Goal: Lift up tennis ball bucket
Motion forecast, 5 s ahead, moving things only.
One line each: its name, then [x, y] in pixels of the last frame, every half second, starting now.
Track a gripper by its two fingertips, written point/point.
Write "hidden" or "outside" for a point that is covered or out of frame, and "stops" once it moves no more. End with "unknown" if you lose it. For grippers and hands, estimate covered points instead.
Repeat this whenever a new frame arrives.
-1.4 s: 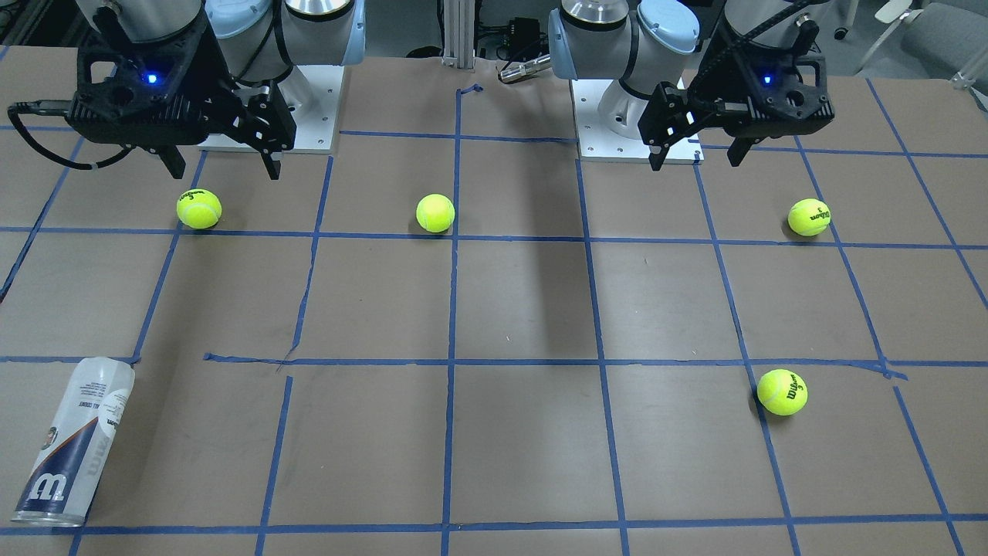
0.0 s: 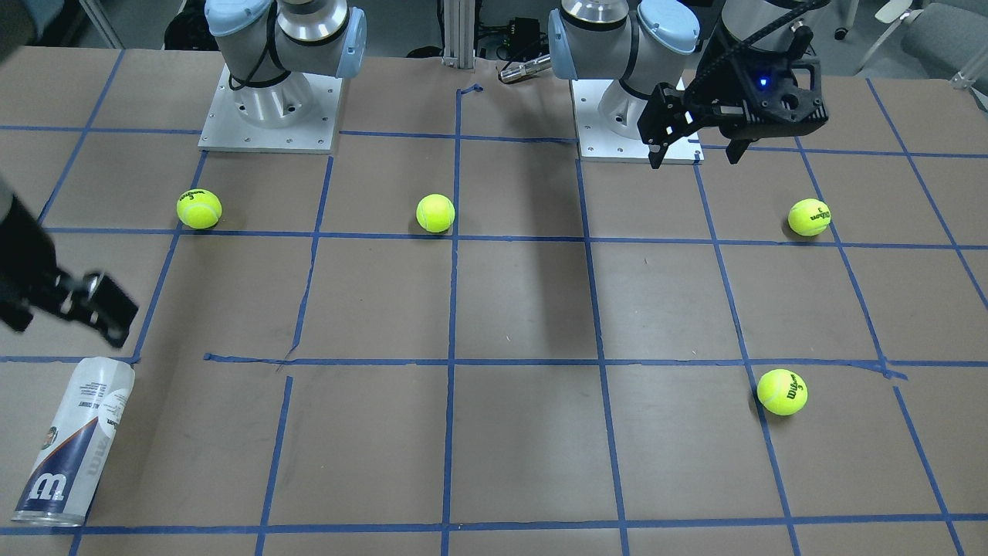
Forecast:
clear tennis ball can with white and blue label: [76, 440] [76, 440] [76, 440] [75, 440] [72, 439] [70, 437] hidden hidden hidden hidden [488, 389]
robot's left gripper: [725, 161]/[655, 166] [724, 162]/[654, 166] [724, 162]/[654, 166] [723, 162]/[653, 167] [719, 163]/[650, 168] [719, 164]/[651, 169] [716, 163]/[648, 168] [726, 168]/[658, 172] [799, 189]/[732, 192] [810, 192]/[743, 195] [810, 192]/[743, 195]
robot's right gripper: [117, 341]/[28, 327] [36, 500]/outside [56, 544]/outside [82, 523]/[13, 517] [93, 515]/[26, 509] [87, 515]/[31, 512] [137, 490]/[74, 498] [334, 431]/[285, 466] [487, 388]/[468, 434] [544, 356]/[550, 400] [550, 348]/[559, 393]

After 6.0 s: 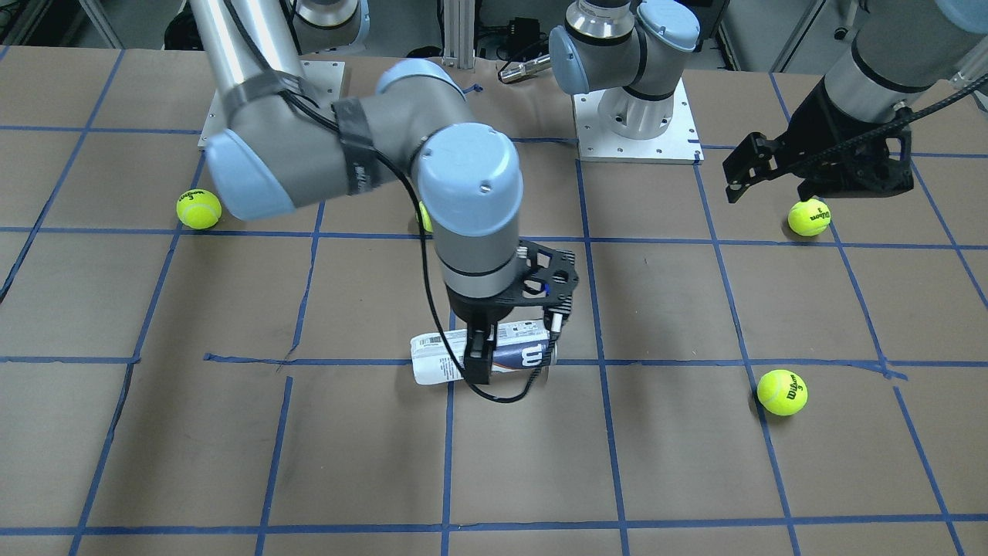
clear tennis ball can with white and blue label: [483, 349] [483, 349] [483, 349] [483, 349] [483, 349] [483, 349] [491, 358] [501, 371] [514, 384] [536, 394] [557, 405]
robot's left gripper: [795, 198]/[730, 200] [730, 235]/[674, 226] [649, 285]/[599, 268] [588, 314]/[546, 296] [561, 325]/[525, 311] [542, 329]/[512, 317] [530, 335]/[509, 327] [527, 352]/[524, 352] [536, 379]/[533, 380] [608, 382]/[604, 381] [589, 383]/[585, 382]
robot's right gripper: [496, 309]/[488, 370] [398, 248]/[360, 311] [290, 201]/[221, 255] [262, 185]/[183, 229] [263, 186]/[185, 230] [262, 186]/[184, 229] [265, 187]/[187, 230] [262, 182]/[176, 212] [254, 192]/[164, 193] stops

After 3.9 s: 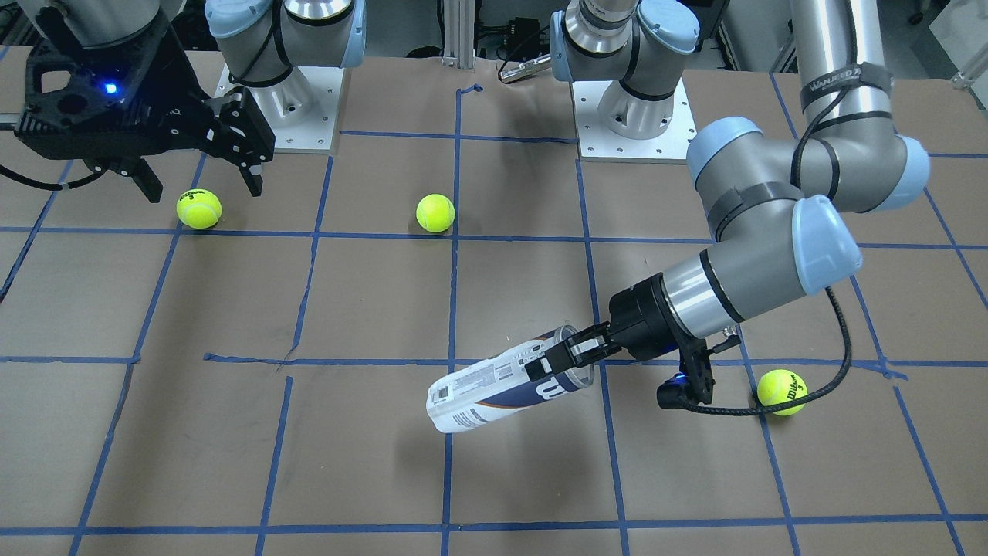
clear tennis ball can with white and blue label: [509, 381] [531, 392] [553, 403] [575, 413] [562, 412] [551, 411] stops
robot's left gripper: [531, 373]/[528, 374] [594, 385]/[590, 385] [596, 380]/[591, 379] [573, 399]/[569, 397] [550, 399]/[546, 398] [544, 396]/[532, 392] [559, 388]/[492, 365] [608, 308]/[530, 287] [742, 217]/[660, 210] [752, 196]/[677, 197] [736, 198]/[665, 201]

